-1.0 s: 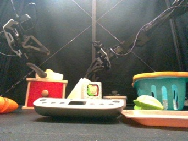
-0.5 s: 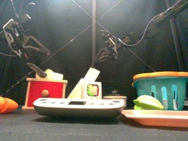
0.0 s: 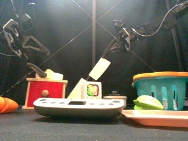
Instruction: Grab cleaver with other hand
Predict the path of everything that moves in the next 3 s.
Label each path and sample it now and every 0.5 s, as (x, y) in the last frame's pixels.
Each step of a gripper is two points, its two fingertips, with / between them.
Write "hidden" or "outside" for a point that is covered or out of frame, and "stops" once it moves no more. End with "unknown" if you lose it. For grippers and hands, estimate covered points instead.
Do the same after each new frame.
toy cleaver with white blade: (101, 67) (98, 51) (93, 51) (91, 52) stops
left gripper: (49, 53)/(48, 55) (54, 44)/(53, 47) (67, 50)/(68, 56) (76, 53)/(75, 61) (79, 57)/(77, 61) (80, 61)/(78, 63) (79, 61)/(78, 64)
right gripper: (104, 55)/(105, 55) (103, 38)/(105, 39) (99, 36)/(100, 37) (97, 35)/(98, 36) (96, 35)/(98, 36) (95, 35)/(97, 36) (95, 35)/(96, 36)

